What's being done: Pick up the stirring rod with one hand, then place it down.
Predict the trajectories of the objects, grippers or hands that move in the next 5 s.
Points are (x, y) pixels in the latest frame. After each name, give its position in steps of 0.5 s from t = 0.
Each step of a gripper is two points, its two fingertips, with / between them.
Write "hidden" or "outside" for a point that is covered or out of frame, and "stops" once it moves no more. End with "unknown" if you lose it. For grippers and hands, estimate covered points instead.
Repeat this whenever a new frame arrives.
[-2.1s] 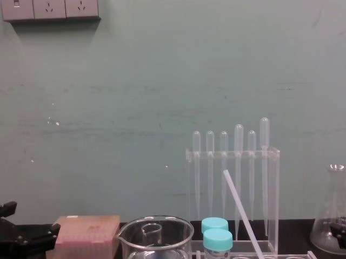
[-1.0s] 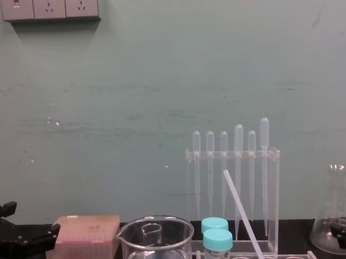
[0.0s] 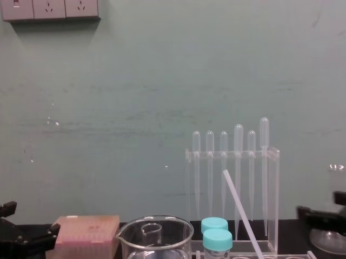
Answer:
white stirring rod: (255, 243) (255, 243) (255, 243) (255, 243) (255, 243) (255, 243) (261, 218) (267, 194) (282, 131) (299, 85) (299, 87)
right gripper: (299, 212)/(335, 197) (256, 207)/(289, 193) (212, 202)/(243, 190) (206, 208)/(237, 195) (211, 204)/(232, 195) (221, 201)/(227, 198) (232, 175)/(238, 172) (244, 149)/(250, 145) (264, 87)/(271, 84) (284, 41)/(291, 38) (284, 43)/(291, 41)

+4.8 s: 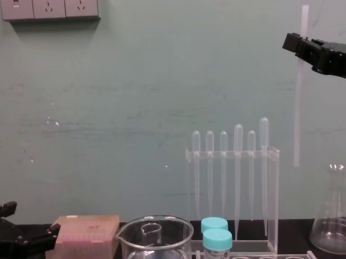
white stirring rod: (300, 86) (297, 89) (296, 91) (297, 92) (297, 92) (297, 93) (296, 94) (293, 99) (284, 130) (272, 179) (266, 211)
right gripper: (285, 42)/(292, 39) (282, 45)/(289, 43) (282, 46)/(289, 44) (282, 47)/(289, 45) (283, 47)/(290, 45) (282, 48)/(289, 46) (281, 50)/(288, 48) (279, 54)/(286, 52) (269, 84)/(276, 82) (256, 132)/(262, 129) (248, 162)/(254, 159)

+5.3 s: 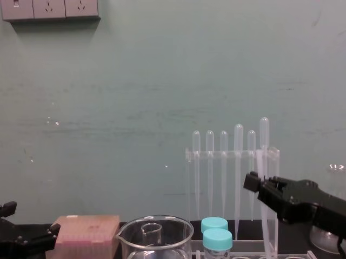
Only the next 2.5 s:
white stirring rod: (265, 230) (266, 237) (251, 244) stops
right gripper: (246, 182)/(252, 178) (245, 189)/(252, 185) (237, 189)/(252, 180) (267, 182)/(298, 171) (319, 212)/(342, 199) (325, 216)/(345, 203)

